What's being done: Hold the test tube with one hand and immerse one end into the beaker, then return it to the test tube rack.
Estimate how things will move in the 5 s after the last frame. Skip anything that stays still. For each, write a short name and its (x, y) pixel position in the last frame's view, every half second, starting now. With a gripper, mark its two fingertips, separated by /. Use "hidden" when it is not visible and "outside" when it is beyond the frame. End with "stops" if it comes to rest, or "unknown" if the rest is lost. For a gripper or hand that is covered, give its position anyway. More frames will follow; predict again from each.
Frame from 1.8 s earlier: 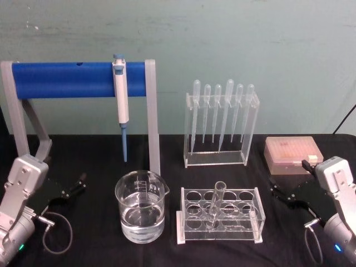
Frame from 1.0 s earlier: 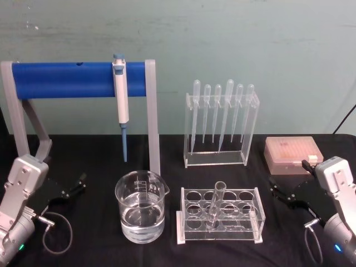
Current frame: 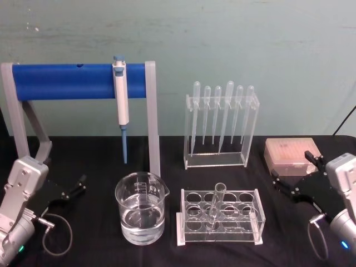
glass test tube: (216, 205) (216, 205) (216, 205) (216, 205) (216, 205) (216, 205) (216, 206) (220, 193) (220, 174) (209, 158) (189, 142)
robot's right gripper: (274, 172)/(306, 154) (269, 197)/(295, 169) (235, 239)/(249, 198) (213, 223)/(225, 182) (207, 220)/(218, 181) (208, 213)/(216, 186) (212, 204)/(215, 194) (219, 191)/(222, 182) (219, 171)/(222, 162) (213, 150)/(216, 141) (189, 130)/(193, 121)

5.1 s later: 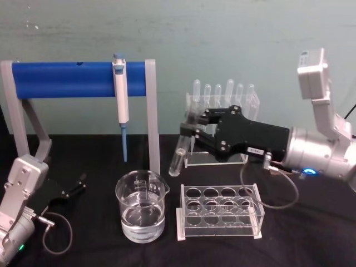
glass test tube: (185, 139) (157, 151) (146, 165) (146, 175) (146, 179) (147, 181) stops
robot's right gripper: (184, 129)/(188, 120) (148, 137)/(152, 128) (140, 157)/(143, 149) (142, 167)/(145, 159) (142, 171)/(144, 163) (142, 173)/(145, 166) stops

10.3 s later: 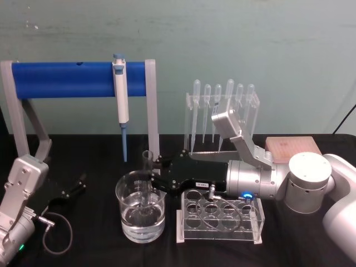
glass test tube: (146, 182) (146, 182) (146, 182) (146, 182) (146, 182) (146, 181) (145, 181) (144, 169) (150, 153) (166, 144) (193, 152)
robot's right gripper: (142, 174)/(145, 167) (142, 174)/(145, 167) (142, 174)/(145, 167) (142, 174)/(145, 167) (142, 174)/(145, 167) (142, 174)/(145, 167) (140, 173)/(143, 166) (137, 162)/(140, 153) (144, 142)/(147, 134) (160, 131)/(163, 122) (190, 144)/(194, 135)

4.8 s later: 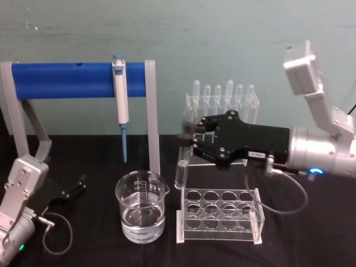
glass test tube: (185, 148) (202, 157) (205, 158) (207, 161) (212, 168) (219, 175) (223, 180) (222, 182) (221, 186) (221, 189) (221, 193)
robot's right gripper: (180, 138)/(183, 129) (199, 146)/(203, 137) (202, 147)/(206, 138) (203, 149)/(206, 140) (208, 155)/(212, 146) (214, 168)/(217, 159) (221, 173)/(225, 164) (219, 174)/(223, 165) (219, 178)/(222, 170) (219, 182)/(222, 174) (220, 186)/(223, 178)

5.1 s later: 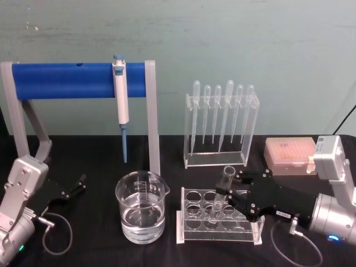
glass test tube: (221, 194) (220, 198) (217, 201) (216, 203) stops
robot's right gripper: (219, 187)/(223, 178) (217, 190)/(221, 182) (214, 194)/(218, 186) (213, 196)/(217, 189) (213, 196)/(217, 188) (210, 200)/(218, 184) (206, 204)/(221, 170) (213, 181)/(234, 144) (248, 154)/(279, 130) (262, 167)/(295, 150) (259, 168)/(291, 151)

